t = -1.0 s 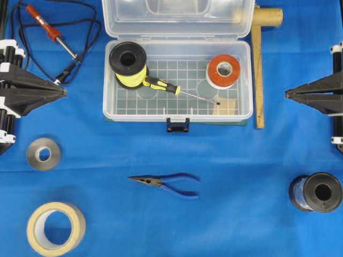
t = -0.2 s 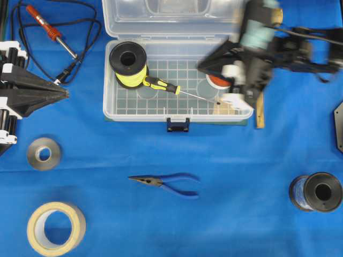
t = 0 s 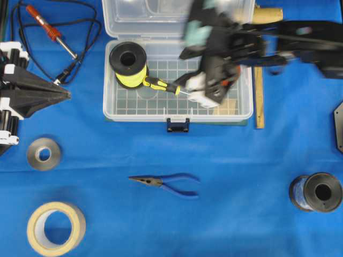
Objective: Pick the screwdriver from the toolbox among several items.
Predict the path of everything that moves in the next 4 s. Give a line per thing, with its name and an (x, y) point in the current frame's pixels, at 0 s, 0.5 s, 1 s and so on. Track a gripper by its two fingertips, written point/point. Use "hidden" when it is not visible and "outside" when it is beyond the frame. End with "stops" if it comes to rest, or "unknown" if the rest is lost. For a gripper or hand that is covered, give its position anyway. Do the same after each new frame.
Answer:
yellow and black screwdriver: (180, 91) (180, 91) (181, 91) (186, 94) (179, 149) (170, 167) stops
robot's right gripper: (173, 85)/(184, 56) (159, 99)/(169, 74) (162, 91)/(167, 81) (167, 80)/(172, 68) (161, 155)/(165, 141) (146, 174)/(150, 162) (146, 175)/(154, 152) (161, 161)/(170, 125) (252, 142)/(260, 104)

